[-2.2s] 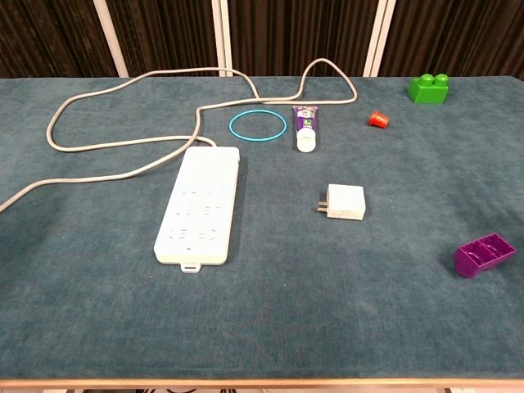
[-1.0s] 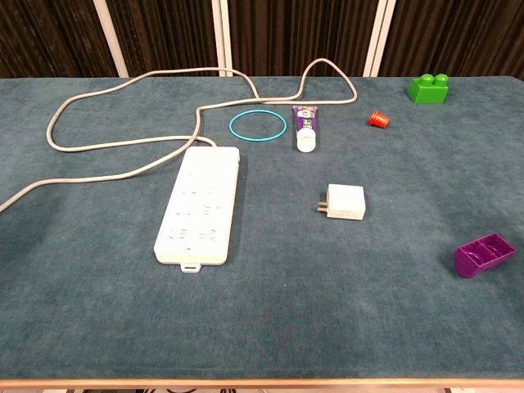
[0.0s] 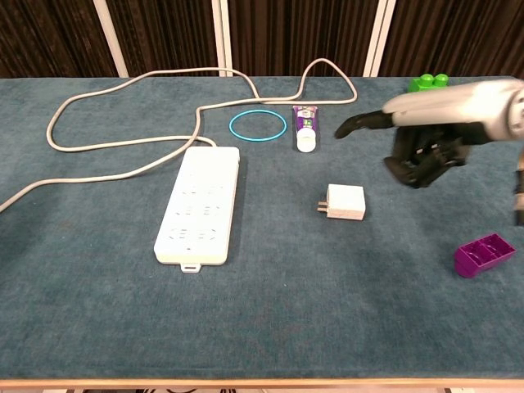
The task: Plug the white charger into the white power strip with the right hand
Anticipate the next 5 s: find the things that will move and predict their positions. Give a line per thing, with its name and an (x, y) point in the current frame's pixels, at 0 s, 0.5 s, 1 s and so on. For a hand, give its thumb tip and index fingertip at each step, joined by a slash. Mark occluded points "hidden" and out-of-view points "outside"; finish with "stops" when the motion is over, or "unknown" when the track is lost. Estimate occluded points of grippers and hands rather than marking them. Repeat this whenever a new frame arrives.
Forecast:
white charger: (345, 202) (345, 202) (345, 202) (345, 202) (345, 202) (345, 202) (344, 201) (344, 196) (345, 189) (346, 184) (346, 183)
right robot hand: (387, 161)/(337, 135) (351, 184)/(312, 160) (371, 191)/(335, 172) (385, 196)/(349, 181) (384, 200)/(350, 186) (383, 202)/(348, 188) (381, 203)/(347, 188) (378, 199)/(345, 183) (375, 195)/(345, 177) (369, 187)/(343, 168) (363, 155)/(341, 142)

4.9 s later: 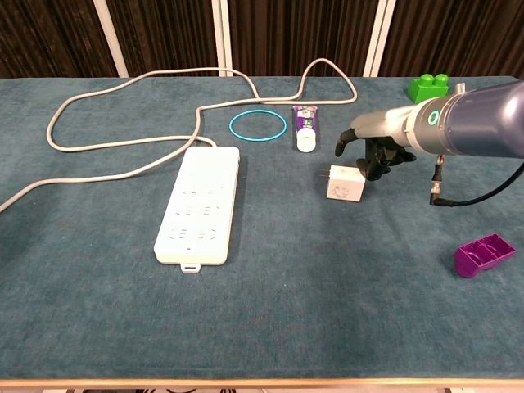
white charger: (346, 183) (346, 183) (346, 183) (346, 183) (346, 183) (346, 183) (344, 183) (336, 180) (325, 176) (318, 175) (318, 175)
right robot hand: (359, 163)/(338, 154) (377, 125)/(351, 97) (404, 133)/(370, 97) (421, 198)/(379, 163) (408, 213)/(369, 179) (411, 210)/(373, 179) (403, 209)/(368, 180) (389, 206)/(355, 177) (369, 190)/(337, 158) (358, 171)/(332, 121) (352, 179)/(338, 109)

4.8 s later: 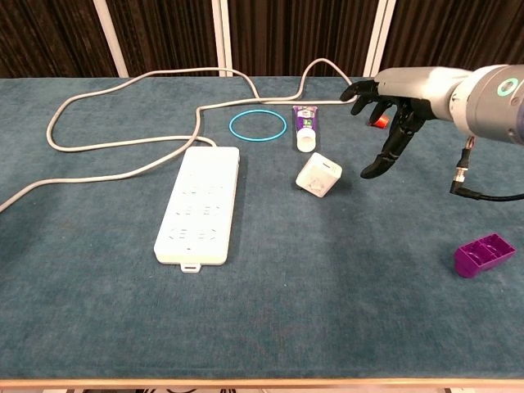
white charger: (318, 175) (318, 175) (318, 175) (318, 175) (318, 175) (318, 175) (313, 171) (304, 152) (275, 143) (244, 143) (234, 144)
right robot hand: (363, 174)/(343, 99) (335, 185)/(331, 124) (326, 174)/(328, 139) (316, 176)/(320, 148) (318, 178)/(321, 154) (318, 180)/(322, 158) (313, 176)/(318, 155) (305, 157)/(308, 133) (277, 147)/(273, 124) (245, 148)/(239, 124) (234, 150)/(229, 126)

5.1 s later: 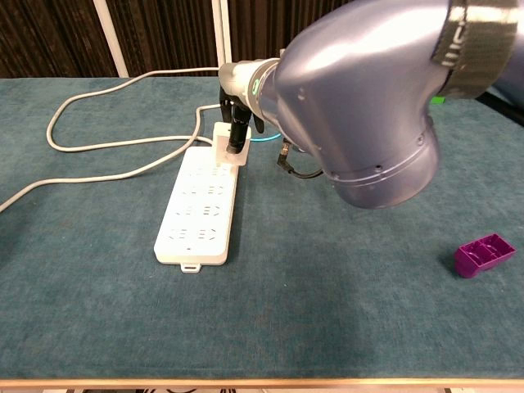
white charger: (232, 144) (224, 145) (220, 150) (224, 151) (226, 153) (227, 154) (224, 155) (216, 155) (207, 155) (213, 155) (220, 159)
right robot hand: (232, 150)/(227, 126) (224, 149)/(219, 126) (220, 156)/(215, 132) (224, 156)/(219, 133) (226, 159)/(221, 135) (228, 160)/(222, 136) (225, 162)/(220, 137) (217, 162)/(211, 138) (209, 163)/(201, 139) (214, 162)/(206, 138) (220, 168)/(212, 142)

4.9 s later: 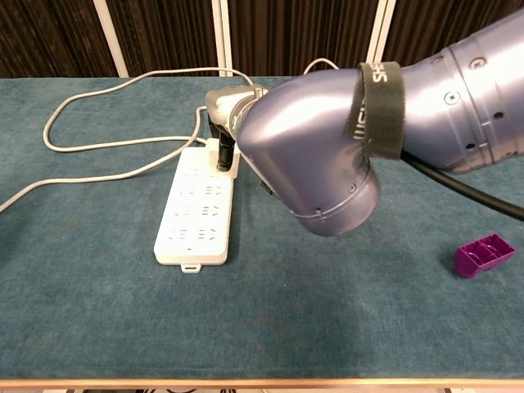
white charger: (224, 158) (205, 162) (203, 160) stops
white power strip: (196, 207) (183, 214) stops
right robot hand: (224, 167)/(216, 142) (206, 173)/(197, 146) (208, 172)/(195, 140) (223, 156)/(204, 108) (257, 144)/(234, 90) (263, 163)/(232, 107) (252, 185)/(218, 128) (235, 195)/(204, 140) (228, 196)/(202, 142) (221, 201)/(196, 147) (218, 201)/(192, 148)

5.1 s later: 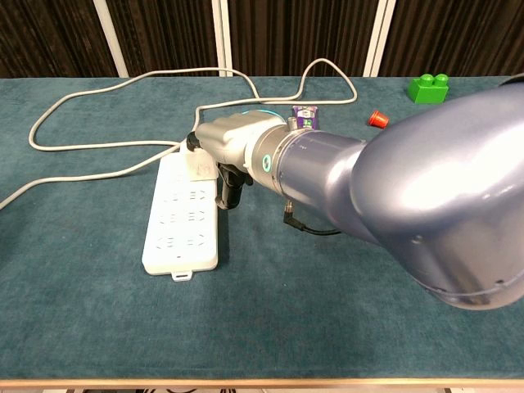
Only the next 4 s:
right robot hand: (218, 201)/(191, 148) (212, 202)/(184, 150) (211, 201)/(185, 148) (213, 203)/(185, 149) (218, 207)/(189, 151) (219, 206)/(192, 151) (215, 150)/(201, 117) (308, 63)/(310, 20) outside

